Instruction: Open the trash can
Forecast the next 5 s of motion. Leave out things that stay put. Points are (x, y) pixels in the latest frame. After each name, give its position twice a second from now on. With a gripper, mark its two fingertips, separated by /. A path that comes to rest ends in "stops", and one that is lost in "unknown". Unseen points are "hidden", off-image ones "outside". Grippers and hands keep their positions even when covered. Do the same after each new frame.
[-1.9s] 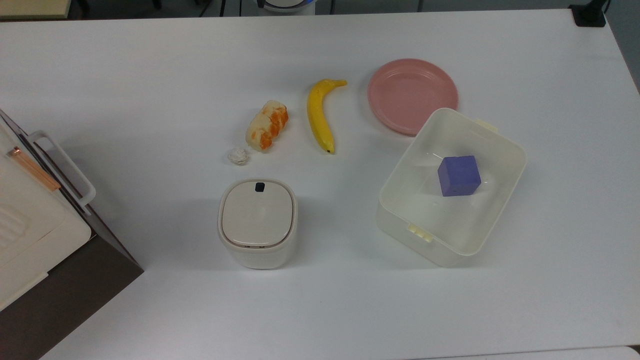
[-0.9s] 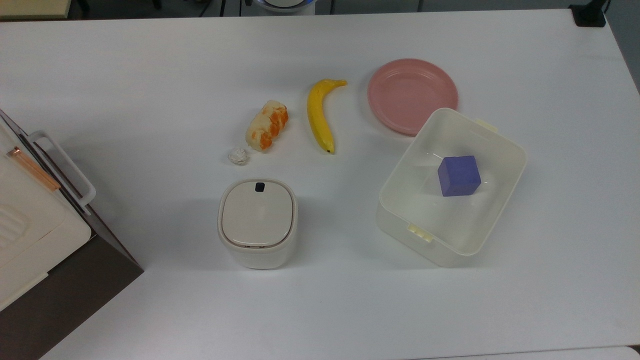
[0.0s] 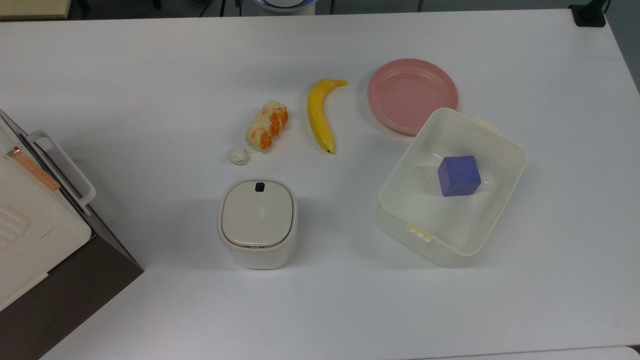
black robot gripper: outside outside outside outside outside (210, 70)/(233, 75) (224, 146)/(230, 147) (250, 177)/(255, 178) (256, 189)/(261, 189) (254, 198)/(259, 199) (251, 201)/(255, 202)

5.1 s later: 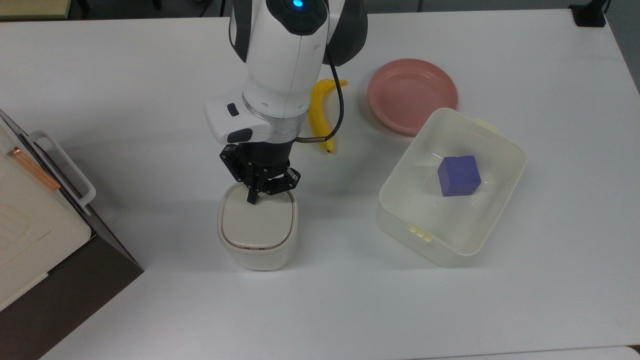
black robot gripper: (250, 202)/(254, 203) (243, 185)/(248, 186) (233, 125)/(238, 127) outside outside outside outside outside outside outside outside

